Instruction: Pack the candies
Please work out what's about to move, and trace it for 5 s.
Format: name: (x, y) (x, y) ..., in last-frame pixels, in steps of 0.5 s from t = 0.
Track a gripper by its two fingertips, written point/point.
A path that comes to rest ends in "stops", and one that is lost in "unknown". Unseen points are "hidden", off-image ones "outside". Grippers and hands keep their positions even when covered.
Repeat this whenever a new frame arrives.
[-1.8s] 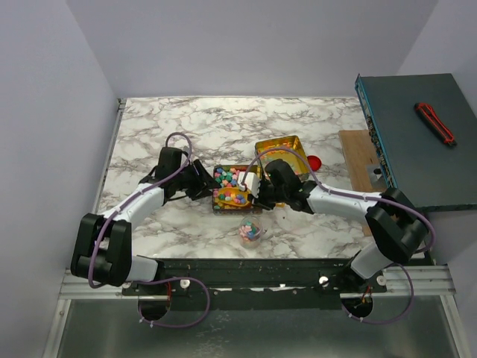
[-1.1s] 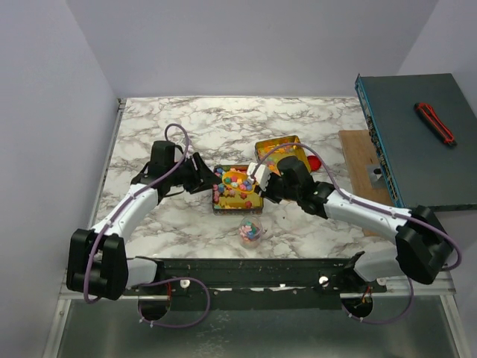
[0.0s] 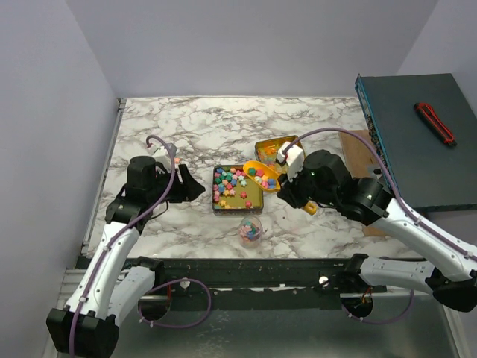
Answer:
yellow plastic scoop: (275, 184) (273, 213) (276, 234) (280, 241) (278, 243) (276, 245) (275, 245) (267, 225) (271, 193) (265, 189) (259, 186)
robot's left gripper: (192, 188)/(204, 188) (183, 184)/(197, 183) (182, 183)/(196, 183) (181, 183)/(196, 183) (181, 183)/(196, 183) (182, 183)/(196, 183) (183, 183)/(197, 183) (184, 184)/(199, 184) (186, 186)/(201, 185) stops
robot's right gripper: (278, 193)/(282, 189) (272, 225)/(275, 221) (279, 241)/(282, 237) (285, 247)/(289, 243) (282, 246)/(285, 242) (280, 249)/(284, 245) (278, 250)/(282, 247) (270, 231)/(275, 228) (273, 199)/(277, 195) (269, 191)/(272, 187) (267, 190)/(269, 185)

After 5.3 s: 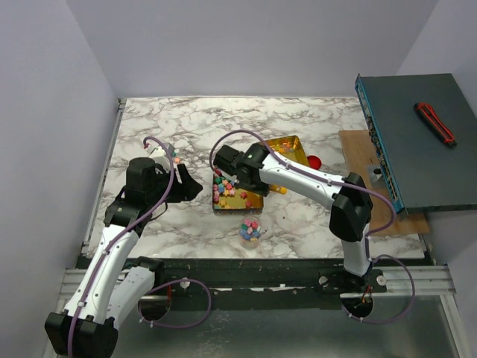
yellow plastic scoop: (256, 183) (252, 183) (250, 184) (246, 186) (241, 188) (240, 187) (241, 182) (245, 175) (253, 180) (257, 194) (264, 214)
robot's right gripper: (268, 189)/(270, 185) (265, 188)/(266, 183) (260, 189)/(261, 184) (251, 192)/(253, 187) (243, 193)/(245, 189) (243, 192)/(246, 188) (245, 188)/(247, 184) (250, 183)/(253, 179) (262, 187)/(266, 183) (262, 204)/(266, 200) (270, 232)/(274, 228)

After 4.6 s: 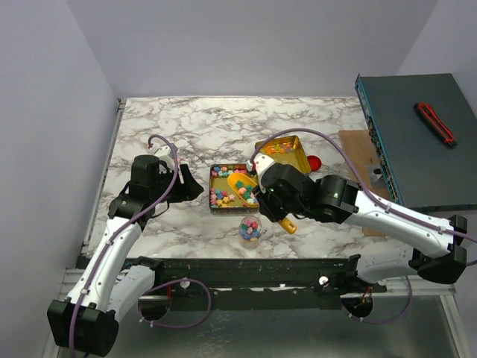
yellow plastic scoop: (258, 199) (266, 218) (274, 237) (278, 249) (277, 248) (275, 246) (274, 245) (274, 244) (275, 244) (276, 238) (277, 224)
robot's right gripper: (262, 209)/(266, 205) (272, 236)/(276, 232) (282, 252)/(286, 248) (283, 256)/(287, 252) (279, 257)/(284, 253) (278, 253)/(283, 250) (278, 254)/(282, 250) (277, 254)/(282, 251) (277, 250)/(282, 248) (277, 246)/(282, 245) (278, 236)/(282, 235)

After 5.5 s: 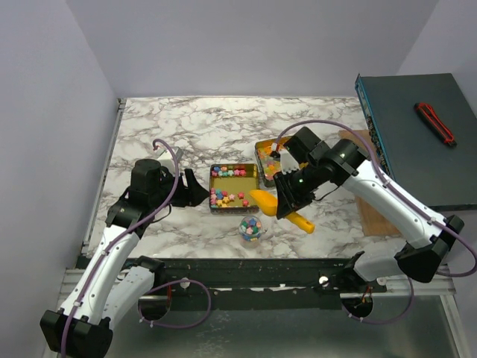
yellow plastic scoop: (278, 209) (287, 208) (296, 207) (300, 206) stops
robot's right gripper: (280, 216)/(284, 215) (290, 213)/(294, 212) (298, 216)/(303, 215) (298, 218)/(303, 219) (298, 213)/(304, 214) (296, 205)/(308, 206) (304, 177)/(317, 179) (319, 157)/(331, 159) (320, 158)/(329, 160) (321, 160)/(328, 163) (320, 161)/(326, 163)

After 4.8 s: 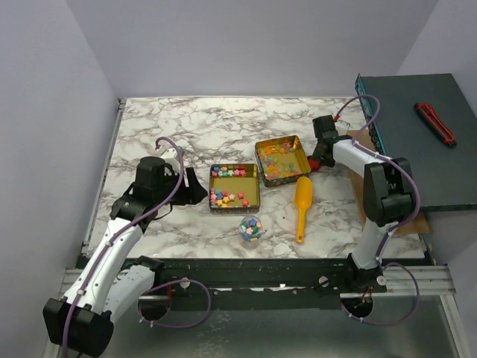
red jar lid: (313, 163) (313, 163) (313, 161) (316, 162) (315, 155) (312, 145) (287, 152) (257, 169) (239, 180) (228, 188) (220, 193)
robot's left gripper: (192, 192)/(207, 192) (192, 192)/(207, 193) (192, 192)/(207, 193) (193, 193)/(208, 193) (193, 193)/(207, 193) (193, 192)/(208, 193) (199, 192)/(213, 193) (208, 189)/(219, 189) (210, 192)/(220, 189) (212, 191)/(218, 189) (213, 192)/(216, 191)
robot's right gripper: (320, 160)/(327, 163) (319, 165)/(324, 167) (321, 165)/(321, 165) (325, 166)/(325, 166) (332, 153)/(332, 153) (323, 148)/(323, 148) (302, 146)/(302, 146) (267, 165)/(267, 165) (240, 180)/(240, 180) (228, 187)/(228, 187) (229, 187)/(229, 187)

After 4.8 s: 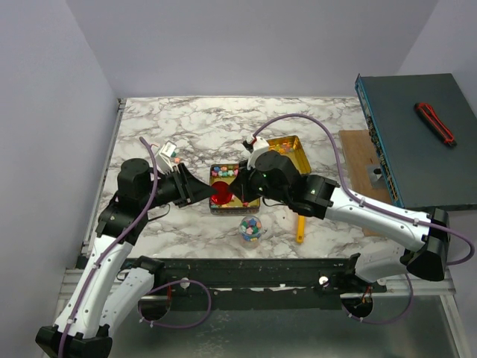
red jar lid: (221, 192) (218, 194) (216, 196) (218, 204) (220, 213) (221, 210) (222, 207) (222, 205) (221, 203) (225, 202) (233, 202)
robot's left gripper: (212, 191)/(217, 190) (214, 192)/(215, 192) (210, 195)/(211, 195) (205, 203)/(207, 204) (214, 214)/(217, 216) (215, 210)/(218, 211) (219, 210)/(221, 211) (220, 209)/(223, 211) (223, 209)/(225, 211) (225, 209)/(229, 214) (236, 209)/(247, 221)
robot's right gripper: (229, 188)/(229, 188) (229, 188)/(229, 188) (233, 184)/(240, 181) (237, 187)/(249, 183) (234, 198)/(245, 198) (227, 200)/(238, 204) (224, 199)/(234, 205) (224, 200)/(231, 205) (224, 201)/(226, 202) (226, 202)/(227, 203) (235, 202)/(236, 202)

